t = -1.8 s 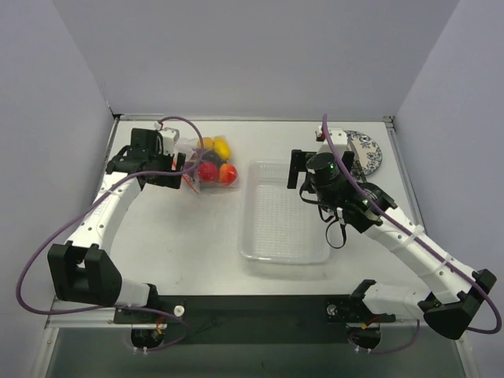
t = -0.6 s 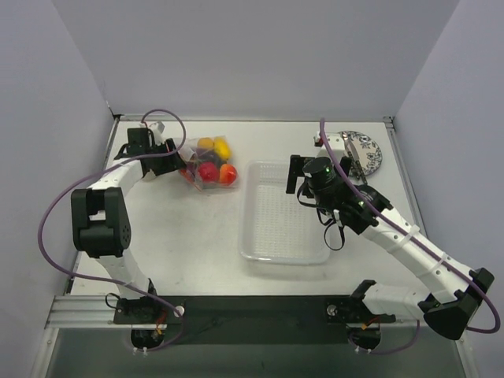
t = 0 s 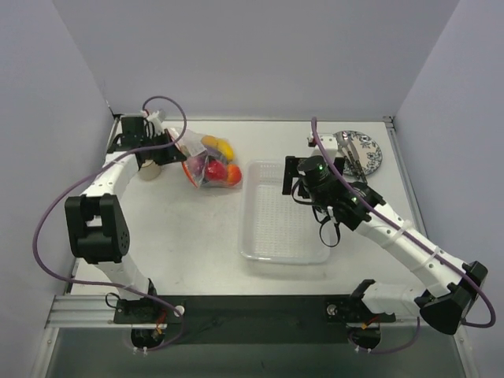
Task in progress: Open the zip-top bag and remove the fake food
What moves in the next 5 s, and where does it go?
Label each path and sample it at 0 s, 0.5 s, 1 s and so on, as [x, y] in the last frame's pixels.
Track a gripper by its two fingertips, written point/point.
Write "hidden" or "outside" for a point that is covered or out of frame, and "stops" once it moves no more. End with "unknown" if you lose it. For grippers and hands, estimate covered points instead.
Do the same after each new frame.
clear zip-top bag with orange zipper: [208, 160] [177, 184] [184, 201] [193, 202] [196, 206] [197, 206] [198, 206] [198, 208] [198, 209] [200, 216] [199, 219]
purple toy onion: [197, 165] [179, 184] [171, 201] [177, 204] [183, 208] [187, 208] [189, 209] [189, 211] [189, 211] [192, 214] [190, 216]
red toy pomegranate: [216, 171] [185, 203] [170, 218] [177, 220] [182, 227] [186, 227] [189, 230] [187, 231] [187, 231] [192, 236] [193, 239]
dark toy grape bunch: [202, 177] [167, 199] [167, 203] [175, 205] [176, 213] [179, 213] [180, 215] [179, 216] [180, 216] [184, 222] [184, 226]
purple toy eggplant: [214, 156] [184, 190] [193, 211] [205, 213] [209, 218] [212, 217] [213, 216] [213, 219] [213, 220] [215, 223] [215, 225]
orange toy tomato: [232, 175] [184, 216] [176, 228] hidden [185, 243] [190, 238] [191, 240] [190, 243] [191, 241] [199, 244] [201, 246]
yellow toy mango: [224, 150] hidden [214, 219] [221, 215] [224, 224] [226, 222] [227, 220] [226, 224] [227, 224] [229, 226] [229, 228]
small yellow-orange toy fruit: [209, 143] hidden [221, 206] [227, 203] [227, 210] [229, 210] [229, 206] [230, 210] stops
robot's left gripper: [186, 157]/[186, 157] [171, 163]/[171, 163] [167, 183]/[167, 184] [176, 187]/[176, 188] [186, 189]/[186, 190] [189, 190]/[189, 191] [190, 191]/[190, 192] [190, 191]/[190, 192] [189, 193]/[189, 194] [200, 160]/[206, 181] [214, 169]/[216, 188]
robot's right gripper: [289, 181]/[319, 181] [265, 178]/[294, 173] [239, 186]/[256, 171] [234, 181]/[239, 175] [226, 194]/[232, 172] [224, 192]/[232, 169] [224, 184]/[235, 162] [225, 179]/[236, 158] [226, 172]/[226, 172] [224, 182]/[224, 182] [216, 185]/[216, 185]

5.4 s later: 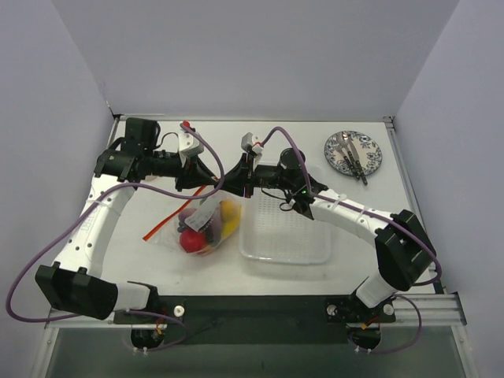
clear zip-top bag with orange zipper: [197, 220] [198, 213] [197, 198] [198, 192] [203, 198] [206, 206] [207, 213] [207, 221] [208, 234] [213, 232] [194, 233]
purple toy onion: [187, 217] [188, 210] [188, 195] [189, 187] [196, 191] [201, 196] [202, 200] [203, 212] [207, 240] hidden hidden
red toy pomegranate: [192, 240] [192, 233] [186, 216] [182, 207] [186, 213] [191, 218] [195, 224] [195, 229] [195, 240] [195, 241] [179, 243]
dark toy grape bunch: [183, 227] [183, 220] [180, 203] [179, 194] [181, 198] hidden hidden hidden [198, 223] [195, 222] [178, 224]
purple toy eggplant: [213, 226] [214, 219] [210, 207] [206, 204] [208, 213] [211, 219] [214, 223] [213, 225] hidden hidden hidden
orange toy tomato: [201, 246] [200, 241] [192, 227] [186, 220] [188, 223] [190, 228] [192, 232] [191, 233] [188, 233] [184, 230] [164, 226]
toy watermelon slice: hidden hidden hidden hidden hidden hidden hidden hidden [223, 216] [221, 214] [203, 212]
yellow toy mango: [228, 228] [229, 222] [224, 214] [220, 212] [221, 219] [224, 224] [228, 224] [227, 228] hidden [234, 217] [205, 207]
small yellow-orange toy fruit: [228, 210] [229, 204] [227, 197] [225, 199] [228, 205] hidden [235, 211] hidden hidden hidden hidden
robot's left gripper: [216, 178]/[216, 182] [214, 176]/[214, 179] [166, 170]/[168, 173] [146, 182]/[147, 185] [167, 191]/[168, 195] [177, 202]/[178, 206] [185, 211]/[185, 216] [169, 192]/[177, 211] [195, 200]/[202, 216] [200, 215]/[200, 215] [165, 206]/[165, 207]
robot's right gripper: [213, 186]/[213, 186] [215, 182]/[215, 182] [232, 151]/[232, 151] [227, 159]/[227, 159] [221, 199]/[231, 180] [211, 206]/[222, 188] [208, 195]/[220, 181] [221, 230]/[229, 218] [229, 253]/[239, 237] [226, 254]/[238, 236] [218, 255]/[229, 235]

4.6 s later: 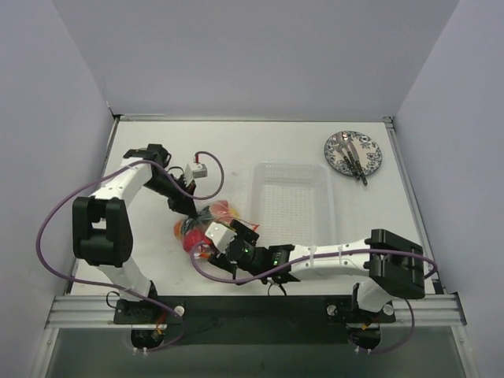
clear zip-top bag with orange zipper: [213, 231] [188, 233] [174, 237] [173, 239] [173, 238] [174, 233] [176, 228] [175, 227] [175, 225] [177, 225] [183, 221]
purple toy onion: hidden hidden [194, 262] [194, 265] [195, 265] hidden hidden hidden hidden [288, 195] [286, 194]
red toy pomegranate: [194, 241] [175, 243] [163, 249] [163, 253] [164, 253] [168, 251] [172, 249] [176, 241] [180, 232] [183, 233] [201, 228]
dark toy grape bunch: [194, 223] [173, 225] [160, 232] [160, 236] [161, 235] [164, 234] [166, 231] [163, 223] [159, 216] [159, 212] [169, 210]
purple toy eggplant: hidden hidden [182, 234] [185, 237] [186, 238] hidden hidden hidden [188, 215] [192, 215] [198, 211]
orange toy tomato: [183, 230] [159, 224] [144, 223] [143, 225] [144, 225] [144, 226] [143, 228] [143, 226] [141, 227] [147, 229] [163, 227]
toy watermelon slice: [219, 212] [199, 212] [187, 214] [186, 215] [187, 214] [186, 211] [184, 206] [182, 203] [181, 200] [180, 198] [185, 196]
yellow toy mango: [232, 214] [197, 205] [179, 201] [180, 202] [180, 201] hidden hidden hidden [167, 193] stops
robot's left gripper: [197, 215]/[197, 215] [165, 210]/[165, 210] [166, 226]/[166, 226] [166, 228]/[166, 228] [167, 227]/[167, 227] [168, 226]/[168, 226] [166, 223]/[166, 223] [160, 217]/[160, 217] [148, 203]/[170, 207] [106, 214]/[130, 215] [138, 217]/[155, 219]
robot's right gripper: [224, 253]/[236, 234] [217, 254]/[228, 234] [211, 258]/[221, 237] [210, 269]/[219, 243] [208, 270]/[217, 248] [198, 269]/[207, 246] [203, 256]/[212, 235] [214, 218]/[226, 200] [269, 177]/[289, 169] [266, 184]/[292, 174] [232, 214]/[255, 196]

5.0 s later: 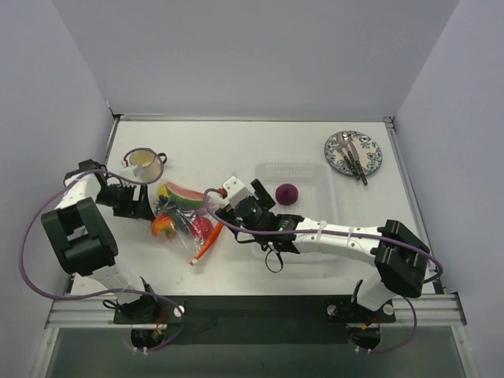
clear zip-top bag with orange zipper: [184, 220] [180, 222] [180, 222] [180, 224] [175, 225] [172, 225] [172, 225] [172, 222] [175, 223] [172, 226] [175, 227]
purple toy onion: [287, 195] [275, 192] [256, 193] [269, 193] [269, 193] [269, 193] [269, 193] [269, 193] [269, 193] hidden [269, 193]
red toy pomegranate: [201, 228] [199, 231] [199, 232] [199, 232] [193, 233] [192, 232] [193, 230] [198, 231] hidden hidden [290, 188]
dark toy grape bunch: [169, 210] [170, 210] [171, 211] [170, 213] [163, 215] [161, 216] [161, 217] [164, 216] [166, 217] [161, 219] [163, 221]
orange toy tomato: [163, 227] [160, 228] [160, 228] [159, 230] [152, 231] [151, 233] [153, 235] [154, 235] [158, 237] [149, 236] [153, 238]
toy watermelon slice: [185, 196] [187, 195] [188, 196] [187, 197] [180, 198] [175, 199] [173, 199] [171, 200] [173, 201] [174, 201] [177, 202]
yellow toy mango: [165, 192] [166, 191] [167, 192] [165, 193] [159, 195] [155, 197] [154, 197] [151, 199] [152, 201] stops
clear plastic basket: [295, 212] [284, 208] [273, 210] [292, 206] stops
robot's left gripper: [138, 217]/[155, 219] [148, 218]/[148, 218] [148, 216]/[148, 216] [147, 218]/[147, 218] [141, 222]/[141, 222] [138, 226]/[138, 226] [143, 228]/[143, 228] [145, 230]/[145, 230] [150, 230]/[150, 230] [132, 225]/[132, 225] [146, 228]/[146, 228]
robot's right gripper: [232, 214]/[255, 196] [228, 232]/[248, 213] [223, 234]/[242, 215] [245, 222]/[266, 205] [212, 218]/[231, 197] [214, 252]/[226, 232] [195, 248]/[209, 227] [187, 238]/[202, 218] [186, 235]/[196, 221] [212, 218]/[226, 203] [275, 191]/[297, 185]

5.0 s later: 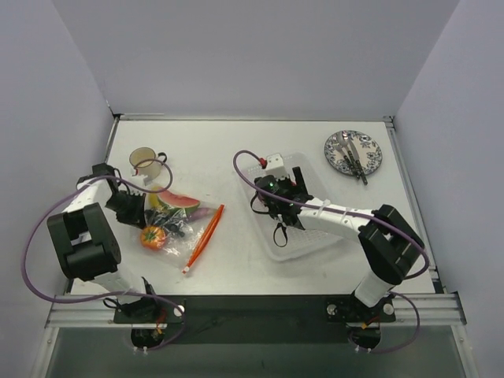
red toy pomegranate: [290, 187] [306, 209] [316, 220] stops
purple toy eggplant: [197, 215] [192, 220] [188, 222] [187, 216] [190, 215] [193, 214] [195, 214] [195, 215] [194, 215] [194, 215] [198, 214]
orange toy tomato: [153, 238] [155, 242] [157, 244] [157, 237] [159, 237] [162, 239] stops
robot's left gripper: [146, 228]/[146, 228] [144, 239]/[144, 239] [144, 238]/[144, 238] [149, 226]/[149, 226] [153, 225]/[153, 225] [152, 229]/[152, 229] stops
robot's right gripper: [274, 191]/[297, 185] [237, 202]/[261, 186] [217, 235]/[230, 218] [195, 237]/[209, 218] [199, 237]/[213, 219] [205, 237]/[214, 227] [218, 237]/[228, 227] [212, 237]/[221, 228] [193, 235]/[206, 222] [198, 237]/[210, 226] [188, 249]/[198, 235]

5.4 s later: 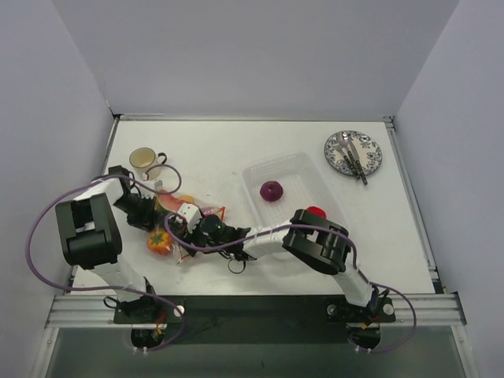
purple toy onion: [272, 191] [272, 191] [272, 191] hidden [276, 192] [285, 193] [291, 195] [291, 195] [291, 195] [291, 195] hidden
dark toy grape bunch: [175, 224] [178, 227] [207, 224] [247, 191] [258, 193] [266, 201] [270, 206] [270, 206] [270, 206] hidden [270, 206]
purple toy eggplant: [201, 213] [201, 213] [194, 217] [193, 228] [195, 232] [195, 232] [196, 232] [198, 228] [212, 212] [230, 196] hidden
orange toy tomato: [160, 242] [164, 243] [169, 244] [170, 243] [172, 243] [172, 243] [172, 244] [172, 245] [170, 243] [174, 239] [184, 235]
toy watermelon slice: [175, 203] [175, 205] [169, 207] [170, 210] [171, 211] [171, 211] [170, 213] [169, 216] [164, 217] [166, 215] [175, 212]
yellow toy mango: [158, 203] [158, 202] [159, 198] [161, 198] [163, 198] [164, 198] [165, 199] [166, 199] [163, 200] [168, 198] [180, 195]
small yellow-orange toy fruit: [185, 203] [184, 203] [181, 204] [182, 206] [184, 207] [185, 206] [186, 205] [187, 204] [183, 206] [192, 215] [213, 222]
robot's left gripper: [155, 233]/[155, 233] [151, 233]/[151, 233] [140, 229]/[140, 229] [141, 229]/[141, 229] [144, 229]/[144, 229] [145, 229]/[145, 229] [146, 228]/[146, 228] [146, 228]/[146, 228] [146, 228]/[146, 228] [147, 222]/[147, 222] [153, 203]/[153, 203]
robot's right gripper: [179, 243]/[187, 230] [193, 236]/[193, 236] [229, 223]/[229, 223] [265, 182]/[265, 182] [279, 187]/[295, 183] [233, 215]/[257, 195] [205, 244]/[217, 229] [197, 239]/[209, 224] [214, 229]/[218, 225] [270, 202]/[276, 200] [272, 193]/[300, 187]

